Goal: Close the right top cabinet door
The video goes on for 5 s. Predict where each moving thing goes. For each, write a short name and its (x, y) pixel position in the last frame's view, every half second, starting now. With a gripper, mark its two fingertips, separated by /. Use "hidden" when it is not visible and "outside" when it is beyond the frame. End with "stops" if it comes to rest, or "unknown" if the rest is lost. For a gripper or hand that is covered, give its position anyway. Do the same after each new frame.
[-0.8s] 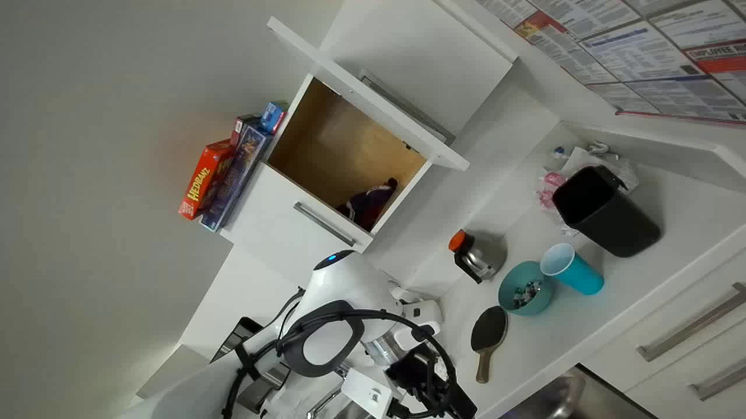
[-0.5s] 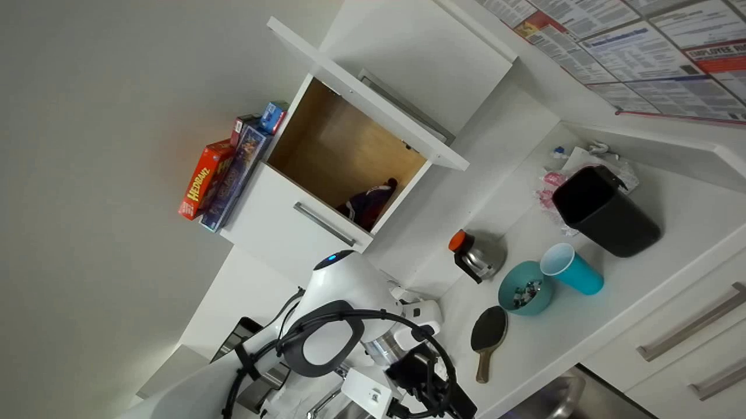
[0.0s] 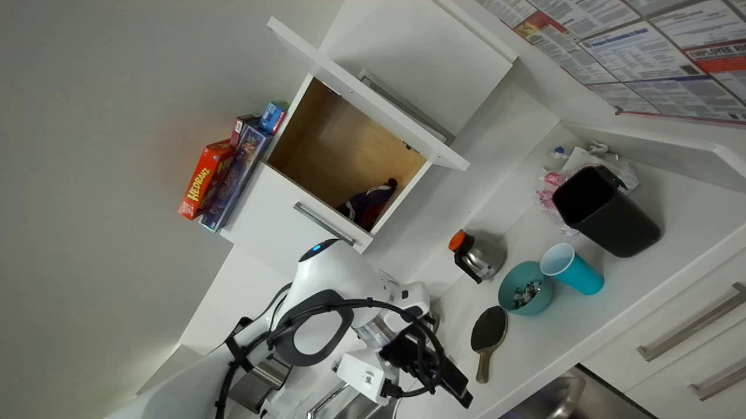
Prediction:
white cabinet door with sign: (368, 102) (368, 102) (368, 102) (368, 102) (368, 102) (368, 102) (368, 102) (368, 103) (361, 115) (353, 132) (345, 147)
gripper: (469, 402)/(435, 387) (432, 306)/(403, 294) (420, 237)/(392, 220) (421, 233)/(394, 216) (437, 198)/(410, 170) (445, 159)/(422, 121) (442, 136)/(421, 99) (440, 126)/(433, 113) (418, 148)/(418, 148) (389, 190)/(389, 189) (364, 219)/(364, 219)

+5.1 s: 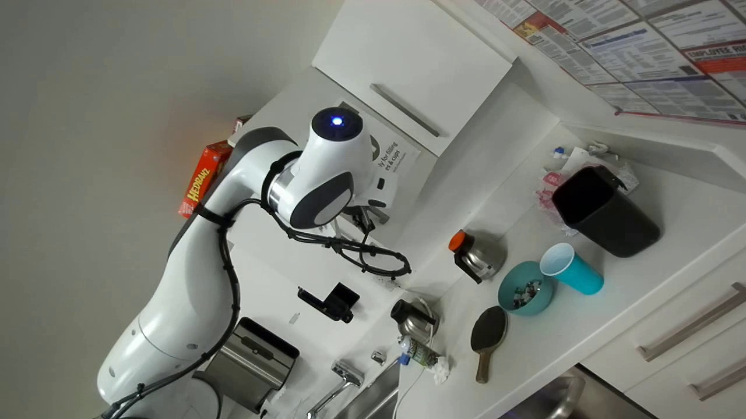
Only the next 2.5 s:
gripper: (360, 223)/(360, 223) (353, 228)/(352, 228) (356, 223)/(356, 223) (364, 225)/(364, 225) (388, 234)/(388, 234) (392, 274)/(392, 274)

